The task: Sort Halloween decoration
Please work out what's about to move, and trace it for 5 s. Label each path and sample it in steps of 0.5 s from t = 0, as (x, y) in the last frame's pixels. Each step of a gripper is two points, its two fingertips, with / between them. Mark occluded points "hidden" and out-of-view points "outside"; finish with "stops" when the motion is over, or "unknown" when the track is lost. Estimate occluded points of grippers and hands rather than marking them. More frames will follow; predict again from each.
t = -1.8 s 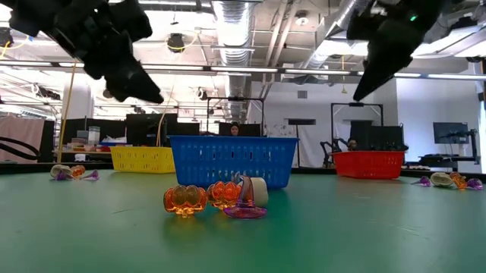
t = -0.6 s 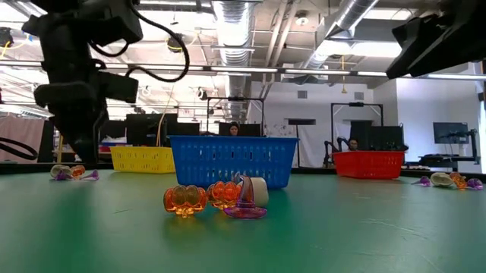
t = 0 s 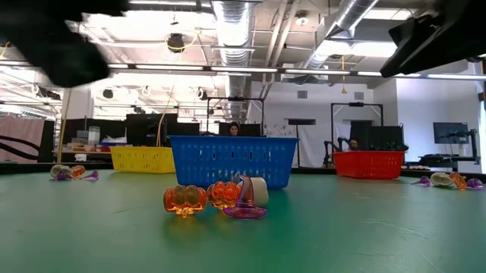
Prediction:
purple witch hat: hidden hidden hidden hidden hidden hidden (343, 77) (371, 128) hidden hidden hidden
robot's left gripper: (55, 81)/(31, 57) outside outside outside outside outside (325, 61)/(325, 61) (373, 123)/(373, 123) (360, 136)/(366, 133) (266, 95)/(270, 95) (198, 70)/(200, 71)
robot's right gripper: (404, 69)/(384, 72) (385, 83)/(371, 85) (383, 79)/(369, 82) (383, 79)/(369, 82) (382, 77)/(368, 80) (402, 74)/(382, 78) (464, 21)/(429, 38) (440, 45)/(423, 56) (431, 52)/(419, 61) (449, 72)/(435, 84) outside

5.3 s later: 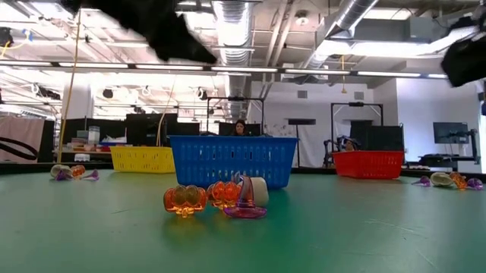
white skull: hidden hidden hidden hidden hidden hidden (441, 179) (439, 179) (440, 179) (388, 180) (337, 182)
white skull: (442, 180) (442, 180) (442, 180) (442, 180) (439, 179) (428, 179) (419, 179) stops
robot's left gripper: (217, 58)/(218, 56) (192, 61)/(192, 57) (191, 56)/(190, 52) stops
robot's right gripper: outside (466, 157)/(472, 155) (436, 163)/(441, 160) (453, 169)/(450, 167) (459, 191)/(454, 186) (433, 187)/(429, 182) (440, 185)/(435, 180) (451, 183)/(440, 179) (452, 180)/(446, 178) (357, 123)/(356, 124) (314, 101)/(311, 105)

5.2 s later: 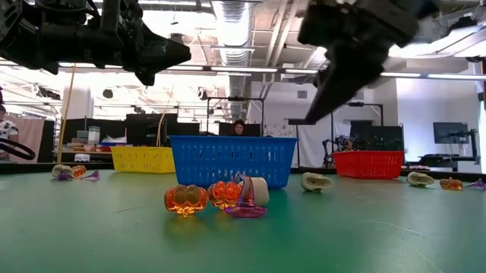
robot's right gripper: (316, 116)/(309, 123) (322, 135)/(320, 144) (297, 175)/(300, 175) (305, 193)/(309, 190) (312, 148)/(312, 149) (267, 79)/(269, 83) (242, 84)/(247, 93) (463, 103)/(430, 128) outside outside outside

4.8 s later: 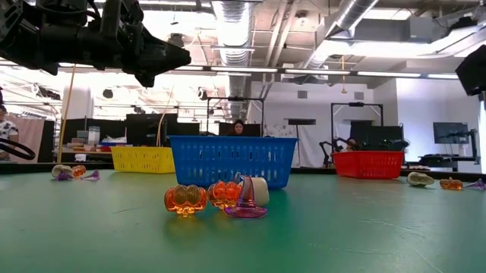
purple witch hat: hidden hidden hidden hidden (416, 141) (379, 137) (357, 137) (358, 146) hidden hidden hidden
robot's left gripper: (191, 59)/(190, 55) (191, 59)/(190, 55) (191, 59)/(190, 56) (191, 60)/(190, 57) (191, 62)/(190, 59) (186, 91)/(186, 89) (170, 85)/(173, 84) (153, 77)/(154, 74) (138, 94)/(141, 95) (126, 135)/(126, 139) (124, 147)/(122, 150)
robot's right gripper: outside outside outside outside (392, 126)/(392, 126) (359, 120)/(359, 120) (352, 129)/(353, 129) (354, 139)/(354, 138) (356, 141)/(357, 141) (348, 139)/(355, 137) (297, 112)/(302, 113)

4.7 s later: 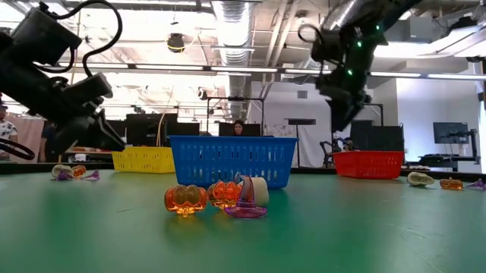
orange pumpkin: (226, 195) (226, 195) (226, 195) (226, 195) (226, 195) (226, 195) (227, 195) (229, 195) (233, 195) (245, 194) (258, 193)
purple witch hat: (245, 201) (245, 201) (245, 201) (245, 201) (245, 201) (245, 201) (245, 201) (245, 201) (247, 201) (255, 200) (263, 199)
white skull: (254, 192) (254, 192) (254, 192) (254, 192) (254, 192) (254, 192) (254, 192) (254, 192) (256, 192) (265, 191) (274, 190)
robot's left gripper: (124, 143)/(124, 147) (124, 147)/(122, 150) (124, 147)/(122, 150) (124, 147)/(122, 150) (131, 140)/(132, 139) (153, 60)/(151, 53) (161, 38)/(158, 31) (169, 40)/(166, 32) (169, 39)/(166, 32) (168, 43)/(165, 37) (159, 56)/(157, 52)
robot's right gripper: (331, 130)/(338, 129) (280, 100)/(283, 104) (283, 62)/(278, 75) (290, 59)/(267, 75) (249, 115)/(225, 133) (211, 134)/(196, 142) (193, 189)/(180, 178) (200, 238)/(187, 219) (209, 212)/(200, 204) (183, 63)/(181, 68) (162, 103)/(166, 103)

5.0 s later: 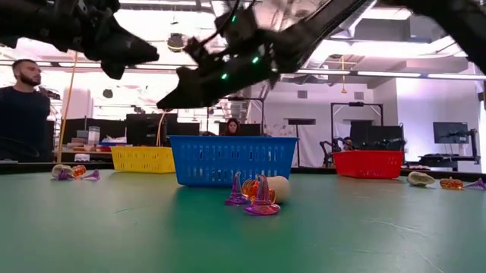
robot's left gripper: (159, 56)/(157, 52) (156, 54)/(154, 50) (155, 57)/(154, 53) (158, 58)/(157, 54) (212, 98)/(214, 97) (235, 110)/(236, 107) (198, 107)/(198, 104) (96, 132)/(97, 131) (88, 167)/(80, 167) (91, 178)/(84, 179) (94, 177)/(92, 177)
robot's right gripper: (162, 103)/(166, 103) (158, 126)/(163, 127) (183, 101)/(189, 108) (275, 73)/(274, 85) (329, 65)/(324, 80) (365, 81)/(352, 94) (372, 95)/(359, 107) (368, 96)/(356, 107) (367, 95)/(356, 107) (365, 92)/(354, 104) (365, 92)/(354, 104)

